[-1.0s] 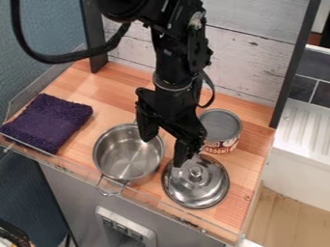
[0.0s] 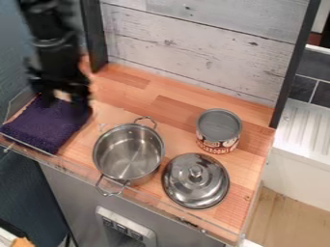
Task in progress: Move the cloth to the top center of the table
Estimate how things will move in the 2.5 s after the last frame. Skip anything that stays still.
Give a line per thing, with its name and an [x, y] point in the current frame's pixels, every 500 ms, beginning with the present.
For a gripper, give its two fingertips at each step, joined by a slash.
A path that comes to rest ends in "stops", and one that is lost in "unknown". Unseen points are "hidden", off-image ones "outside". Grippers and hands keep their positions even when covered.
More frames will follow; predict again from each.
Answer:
purple cloth: [47, 123] [47, 123] [48, 121] [104, 109] [137, 97] [144, 97]
robot gripper: [46, 105]/[78, 118] [42, 110]/[72, 123] [43, 112]/[71, 124] [100, 103]/[129, 113] [133, 92]/[161, 101] [142, 75]/[172, 84]

